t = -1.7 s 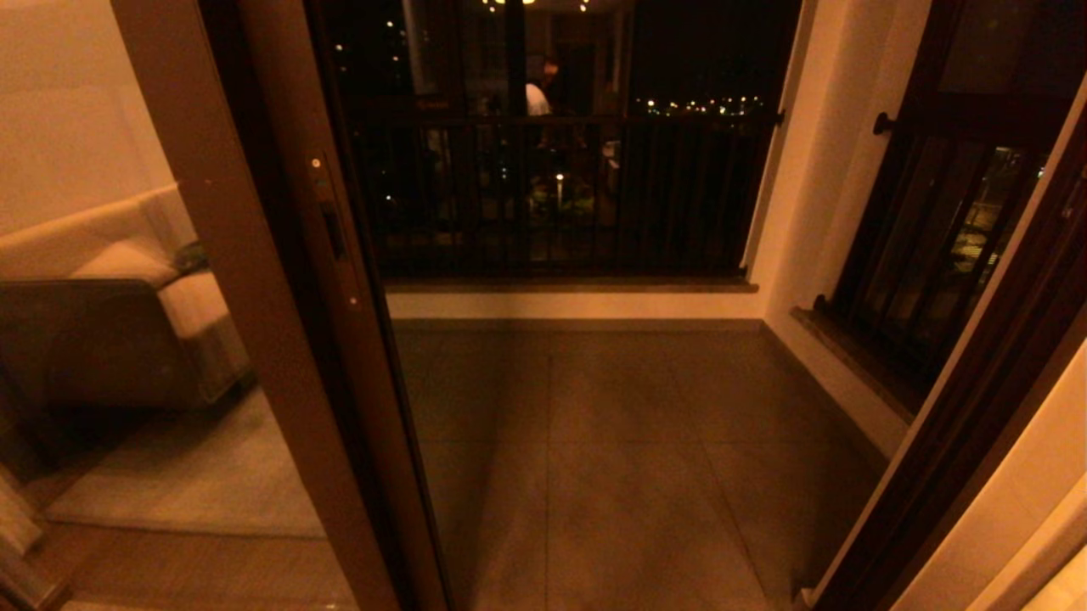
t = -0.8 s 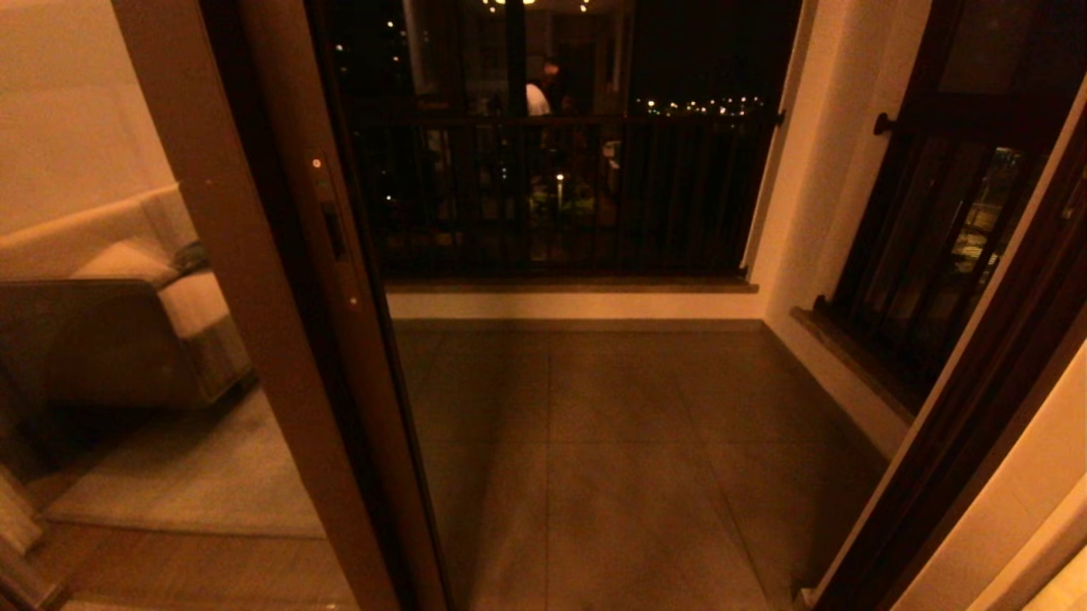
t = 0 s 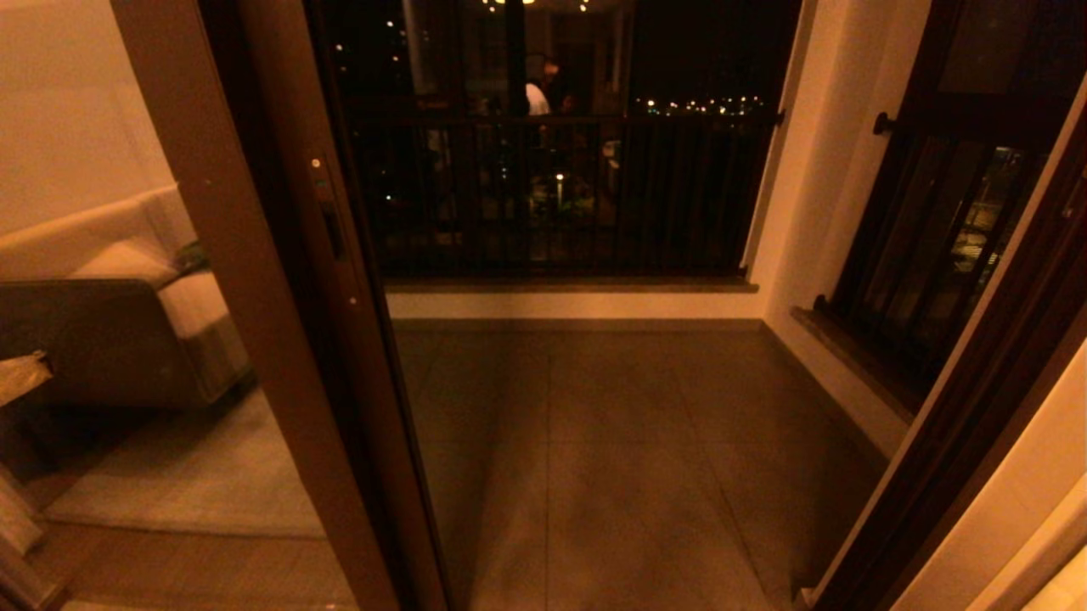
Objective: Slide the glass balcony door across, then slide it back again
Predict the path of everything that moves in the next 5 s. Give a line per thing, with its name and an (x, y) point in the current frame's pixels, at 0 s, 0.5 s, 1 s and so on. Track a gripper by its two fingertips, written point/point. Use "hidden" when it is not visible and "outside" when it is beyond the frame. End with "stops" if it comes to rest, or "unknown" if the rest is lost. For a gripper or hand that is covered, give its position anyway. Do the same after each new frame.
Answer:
sliding glass door: (323, 275) (323, 275) (323, 275) (323, 275) (323, 275) (323, 275) (323, 275) (324, 275) (326, 275) (332, 275) (347, 275)
left gripper: (44, 356)/(49, 372) (219, 250)/(223, 264) (286, 239)/(288, 251) (345, 235)/(346, 245) (404, 231)/(404, 239) (410, 228)/(410, 237) (415, 226)/(415, 235) (420, 225)/(420, 233) (425, 224)/(425, 233) (433, 224)/(433, 233) (458, 223)/(458, 232)

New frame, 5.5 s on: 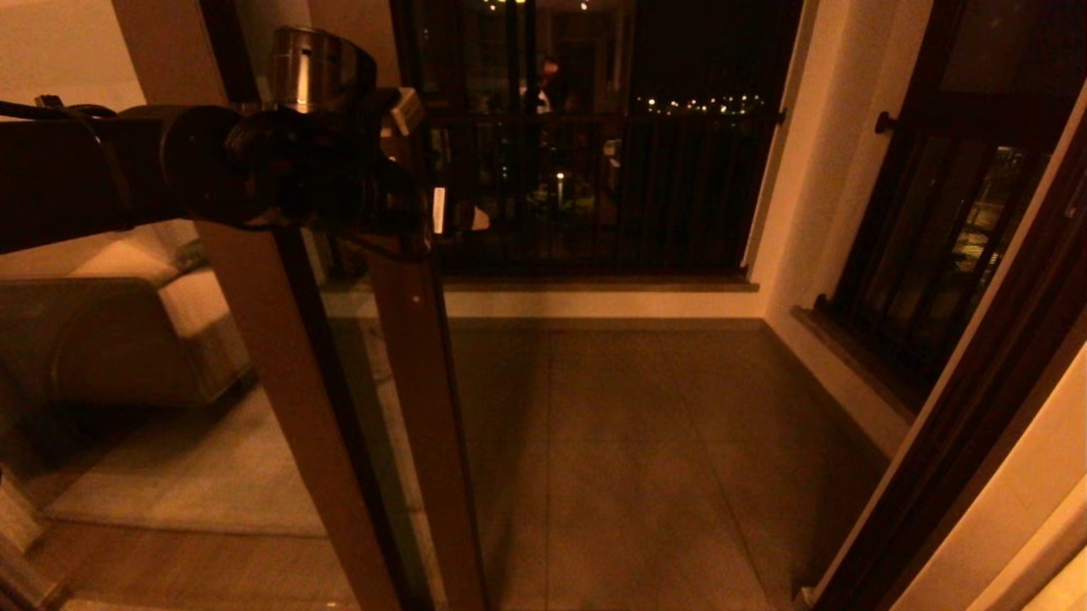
sliding glass door: (365, 275) (375, 275) (381, 275) (390, 273) (397, 273) (398, 273) (399, 273) (401, 273) (409, 273) (418, 273) (426, 273)
left gripper: (487, 217)/(487, 226) (505, 217)/(505, 225) (518, 216)/(518, 224) (536, 216)/(536, 224) (547, 217)/(547, 226) (550, 219)/(550, 228) (553, 221)/(553, 230) (558, 224)/(558, 233) (572, 230)/(572, 238) (589, 235)/(589, 244) (606, 239)/(606, 248)

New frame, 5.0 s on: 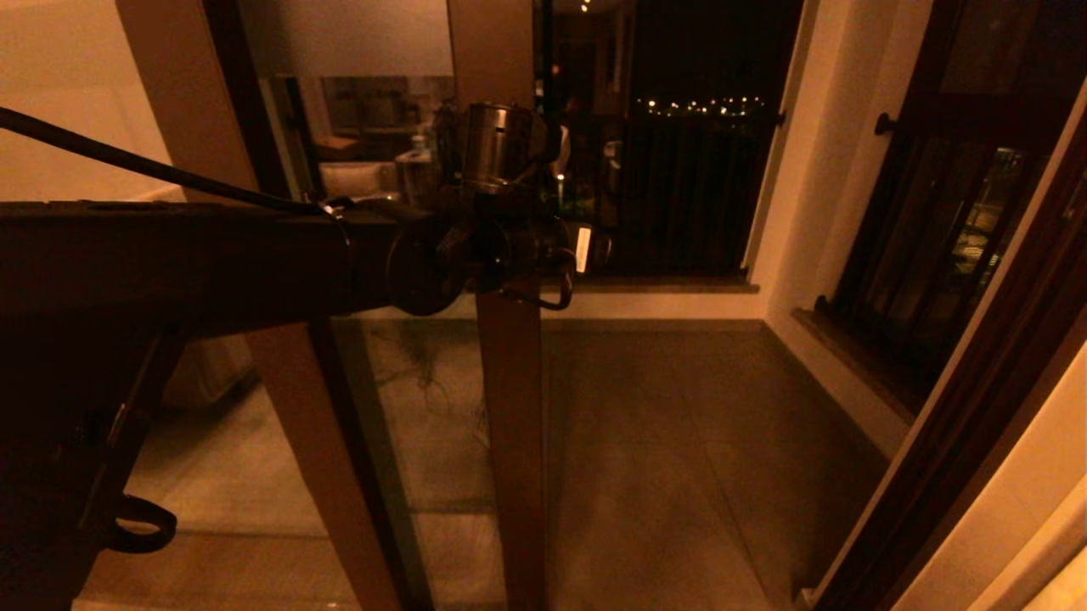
sliding glass door: (426, 273) (434, 273) (439, 273) (442, 273) (445, 272) (448, 272) (456, 272) stops
left gripper: (606, 239)/(606, 248) (626, 244)/(626, 253) (634, 246)/(634, 254) (643, 247)/(643, 255) (653, 247)/(653, 256) (662, 248)/(662, 256) (679, 252)/(679, 260) (680, 251)/(680, 260) (637, 234)/(637, 244) outside outside

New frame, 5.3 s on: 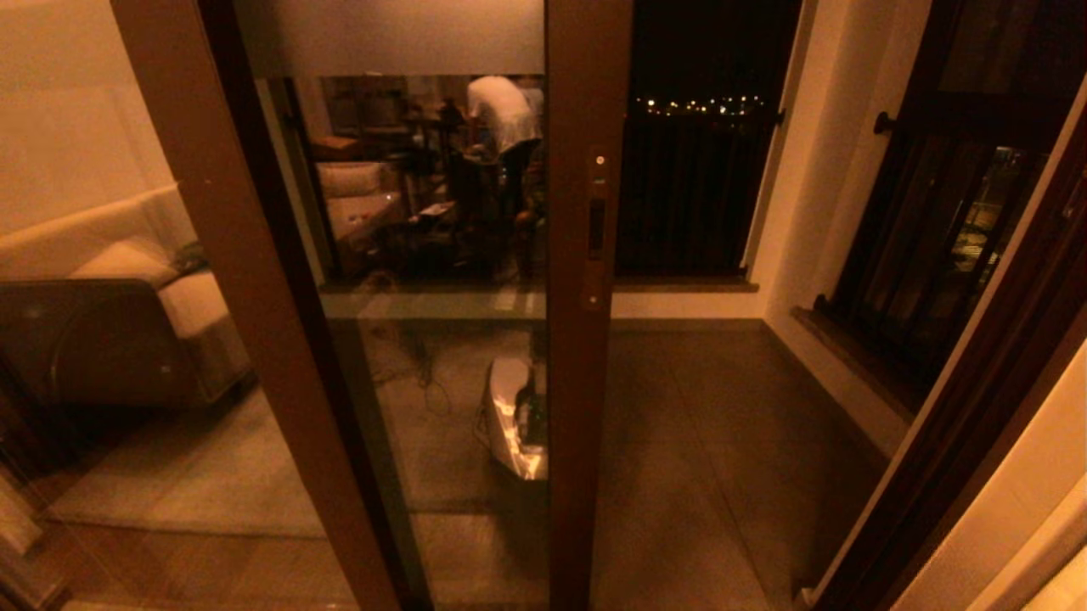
right gripper: outside outside outside outside outside outside outside (815, 194)/(815, 207) (715, 207)/(715, 219) (605, 232)/(605, 243) (602, 230)/(602, 240)

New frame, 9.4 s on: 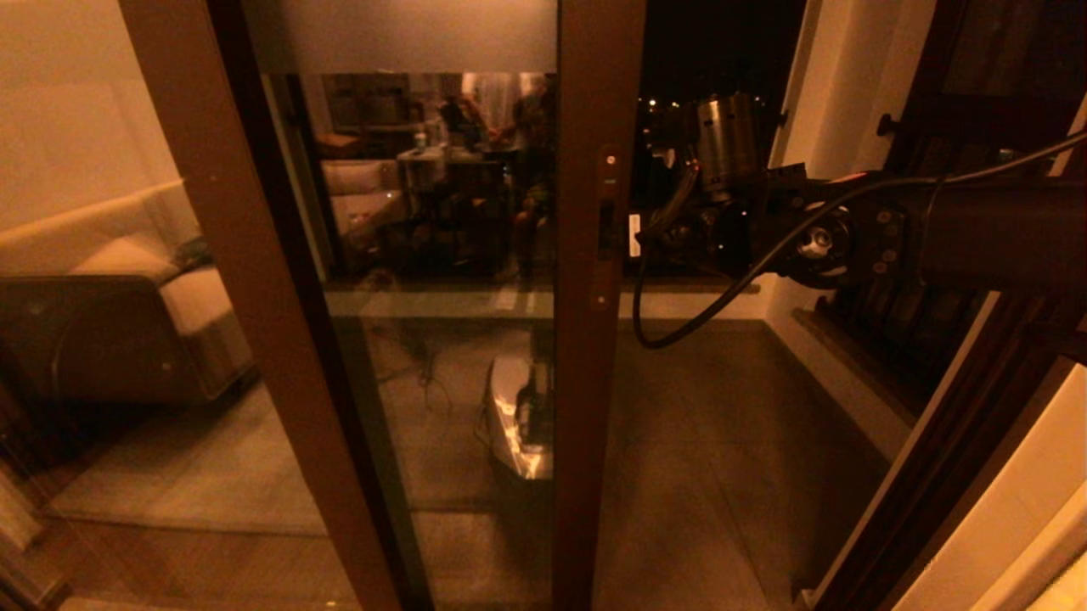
sliding glass door: (469, 272) (481, 270) (493, 269) (505, 268) (520, 267) (534, 266) (545, 266) (553, 266) (561, 266) (570, 266) (580, 266)
right gripper: (608, 231)/(608, 241) (636, 230)/(636, 240) (664, 229)/(664, 239) (691, 227)/(691, 238) (719, 228)/(719, 239) (745, 229)/(745, 240) (768, 234)/(768, 244) (785, 236)/(785, 246) (799, 236)/(799, 246) (827, 237)/(826, 248) (865, 241)/(865, 251)

